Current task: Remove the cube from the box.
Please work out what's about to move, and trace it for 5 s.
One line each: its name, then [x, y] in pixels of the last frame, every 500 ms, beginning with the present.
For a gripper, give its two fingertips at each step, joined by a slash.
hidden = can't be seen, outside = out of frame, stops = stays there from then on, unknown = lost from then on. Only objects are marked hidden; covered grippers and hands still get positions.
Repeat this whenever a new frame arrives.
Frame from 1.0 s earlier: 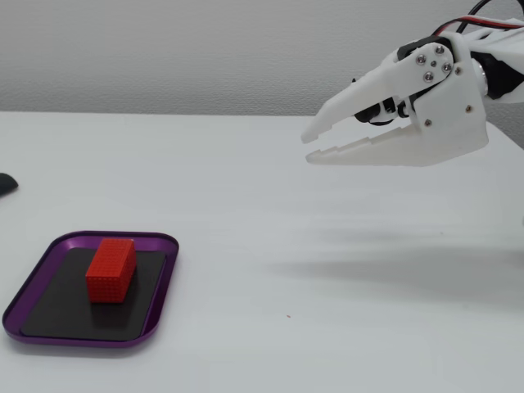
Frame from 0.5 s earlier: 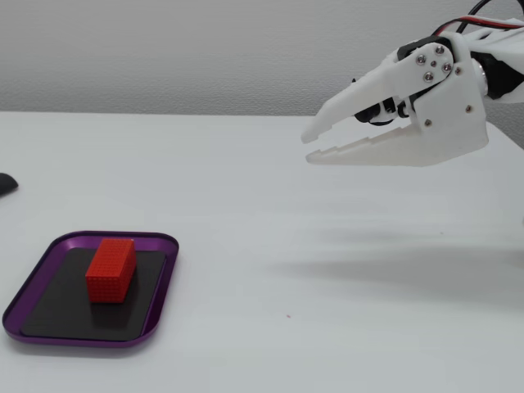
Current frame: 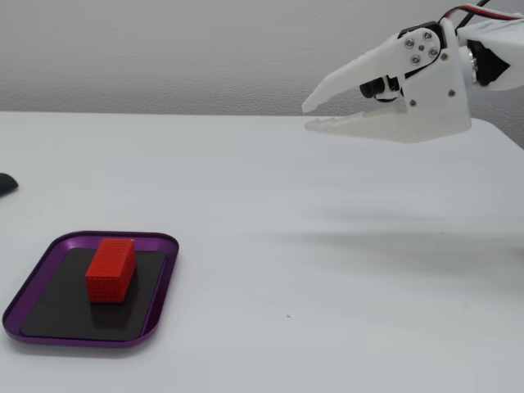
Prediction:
red block: [111, 270] [111, 270] [111, 270] [111, 270] [115, 272] [139, 259] [191, 230] [245, 252] [258, 275] [251, 275] [251, 275]
white robot gripper: [304, 111]/[306, 126] [251, 101]/[276, 127] [89, 171]/[156, 206] [86, 242]/[151, 267] [101, 249]/[147, 267] [126, 239]/[166, 256] [176, 210]/[215, 229] [229, 230]/[269, 246] [239, 243]/[285, 264] [220, 140]/[265, 186] [263, 47]/[292, 121]

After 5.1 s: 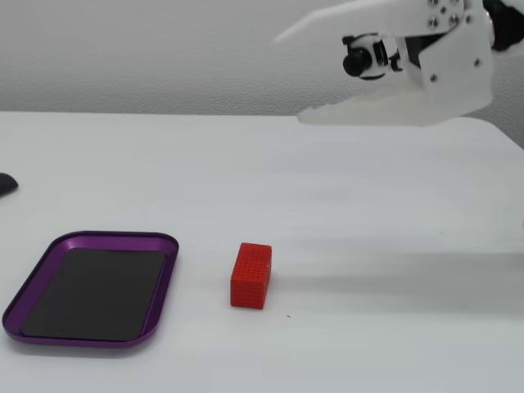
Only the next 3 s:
white robot gripper: [274, 41]/[300, 118] [286, 97]/[307, 154] [309, 122]/[315, 144] stops

